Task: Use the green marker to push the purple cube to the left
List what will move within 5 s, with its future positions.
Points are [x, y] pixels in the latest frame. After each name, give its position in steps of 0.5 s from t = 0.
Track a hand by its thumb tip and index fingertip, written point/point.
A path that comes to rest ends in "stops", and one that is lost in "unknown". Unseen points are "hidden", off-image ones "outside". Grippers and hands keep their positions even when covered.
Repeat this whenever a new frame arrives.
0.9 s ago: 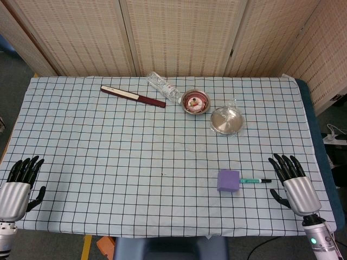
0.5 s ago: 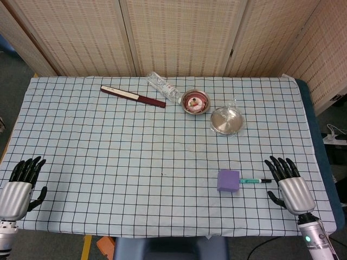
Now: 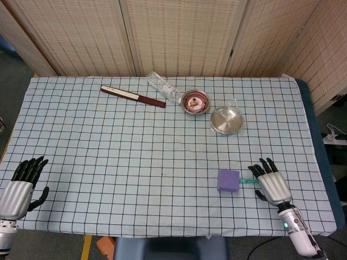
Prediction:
purple cube: [228, 180] [228, 180] [228, 180] [228, 180] [228, 180] [228, 180] [227, 181] [214, 184] [202, 187] [197, 188] [187, 187]
green marker: [255, 181] [255, 181] [256, 183] [258, 187] [259, 189] [262, 183] [257, 179] [241, 179] [229, 181] [225, 184] [214, 185]
right robot hand: [256, 191]/[249, 167] [250, 188]/[246, 174] [252, 188]/[249, 179] [253, 190]/[250, 182] [254, 192]/[252, 184] [257, 185]/[256, 178] [251, 183]/[248, 175] [234, 184]/[231, 175] [223, 186]/[219, 177] [219, 189]/[215, 180] [208, 190]/[204, 181]

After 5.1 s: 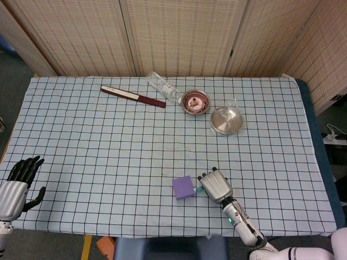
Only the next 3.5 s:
purple cube: [183, 187] [157, 185] [138, 179] [120, 179] [111, 180] stops
green marker: [211, 185] [184, 184] [165, 175] [147, 174] [138, 175] [171, 167] [234, 179] [234, 183]
right robot hand: [204, 190]/[201, 181] [178, 188]/[174, 180] [157, 180]/[153, 172] [139, 179]/[136, 171] [130, 181]/[126, 172] [163, 173]/[160, 165] [227, 183]/[224, 174] [246, 186]/[240, 162]

